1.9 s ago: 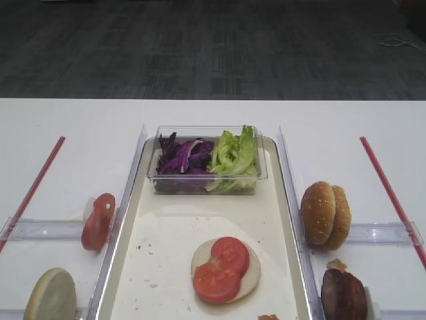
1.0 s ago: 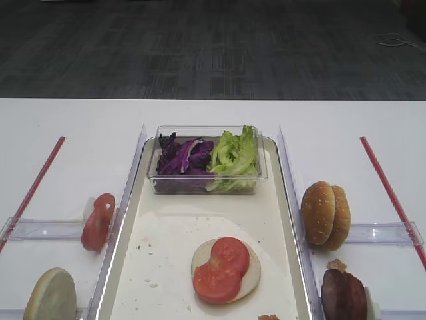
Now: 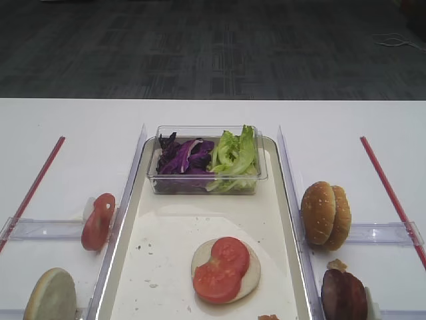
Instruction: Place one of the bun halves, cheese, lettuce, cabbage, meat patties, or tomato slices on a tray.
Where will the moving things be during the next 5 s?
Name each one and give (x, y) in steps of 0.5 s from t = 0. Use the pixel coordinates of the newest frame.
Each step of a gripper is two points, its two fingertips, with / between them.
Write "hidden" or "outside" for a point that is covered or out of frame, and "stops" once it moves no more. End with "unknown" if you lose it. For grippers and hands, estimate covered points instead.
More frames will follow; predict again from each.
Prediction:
robot's right gripper: outside outside outside outside outside (390, 234)/outside (324, 253)/(365, 256) (311, 266)/(350, 268) (305, 261)/(343, 263) (306, 274)/(343, 278) (306, 273)/(342, 276)

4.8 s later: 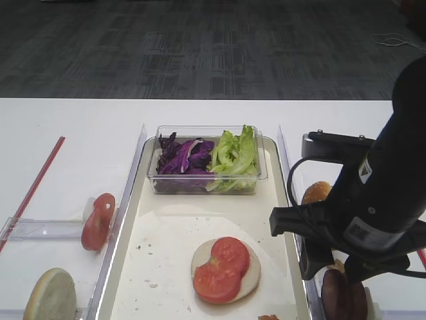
dark red meat patty: (333, 297) (333, 297) (333, 297) (333, 297) (332, 297) (333, 297) (333, 298) (334, 299) (335, 298) (328, 283) (306, 260)
robot's right gripper: (305, 273)/(342, 277) (306, 283)/(342, 286) (308, 285)/(338, 288) (314, 287)/(338, 289) (325, 287)/(336, 288) (325, 289)/(336, 290) (328, 295)/(340, 295) (333, 296)/(345, 296) (333, 294)/(344, 295) (326, 276)/(338, 277) (305, 251)/(316, 253)

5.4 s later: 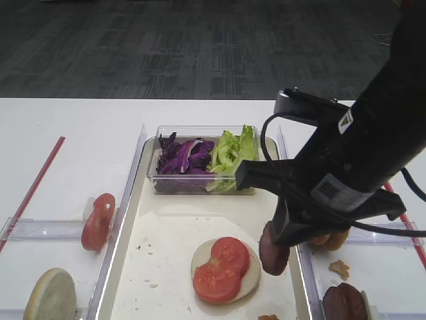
dark red meat patty: (274, 248) (240, 243) (223, 244) (214, 251) (213, 254) (212, 257) (215, 258) (219, 259) (222, 261) (227, 263) (227, 263)
robot's right gripper: (272, 236)/(283, 238) (238, 232)/(248, 234) (222, 235)/(231, 237) (217, 237)/(226, 240) (209, 234)/(217, 237) (213, 246)/(220, 249) (218, 246)/(226, 248) (225, 250)/(232, 252) (226, 252)/(239, 255) (219, 251)/(247, 259) (218, 245)/(248, 252)

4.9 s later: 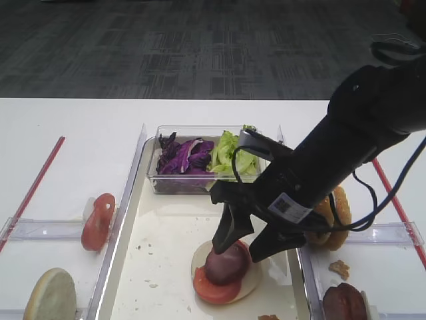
robot's right gripper: (218, 247)/(247, 255) (223, 240)/(254, 246) (238, 215)/(270, 219) (265, 178)/(298, 178) (278, 164)/(312, 162) (342, 133)/(376, 135) (398, 124)/outside outside outside outside outside

